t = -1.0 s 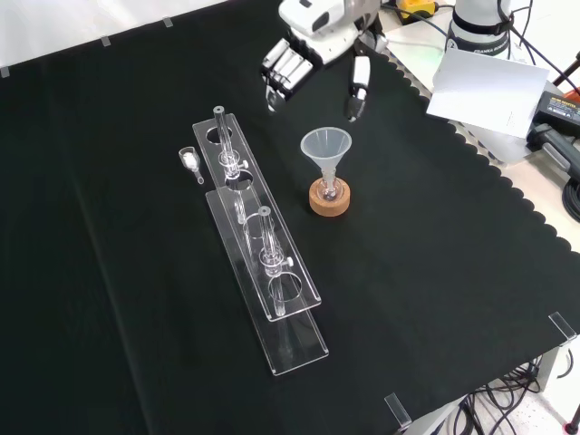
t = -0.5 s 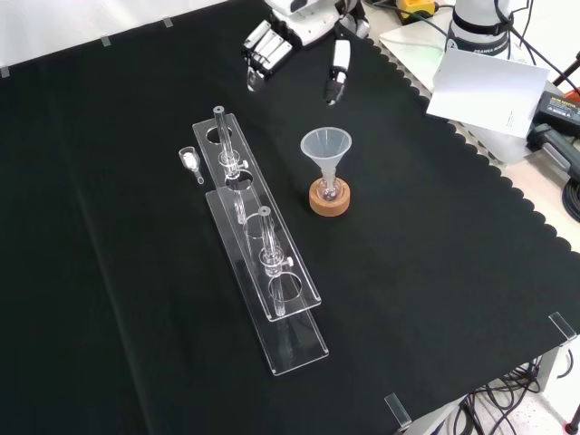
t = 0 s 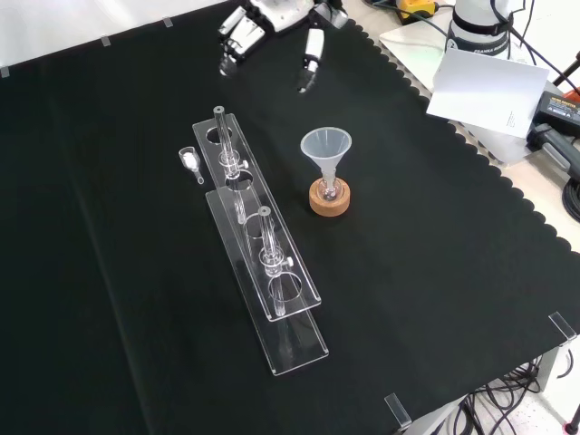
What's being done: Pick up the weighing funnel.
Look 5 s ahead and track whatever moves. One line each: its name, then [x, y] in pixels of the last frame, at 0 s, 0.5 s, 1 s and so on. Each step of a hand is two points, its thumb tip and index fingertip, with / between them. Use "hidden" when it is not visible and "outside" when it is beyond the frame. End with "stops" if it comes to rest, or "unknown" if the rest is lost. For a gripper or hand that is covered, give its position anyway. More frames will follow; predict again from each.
white and black robot hand: [302, 91]/[226, 74] [263, 88]/[189, 71] [237, 97]/[165, 83] [230, 115]/[162, 110] [229, 130]/[161, 127] [227, 137]/[161, 138] [227, 143]/[163, 150] [224, 147]/[164, 158] [221, 149]/[164, 161] [217, 150]/[164, 161] [216, 149]/[163, 161]

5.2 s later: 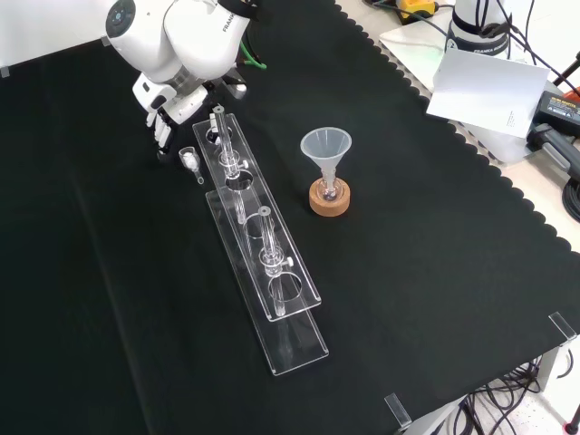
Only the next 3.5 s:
glass weighing funnel with white powder: [191, 163] [191, 163] [193, 162] [195, 162] [197, 161] [198, 161] [197, 149] [194, 134]
white and black robot hand: [215, 149]/[162, 160] [216, 152]/[163, 165] [215, 153]/[170, 164] [214, 154]/[176, 162] [213, 154]/[182, 160] [212, 153]/[185, 158] [210, 141]/[184, 146] [208, 127]/[182, 131]

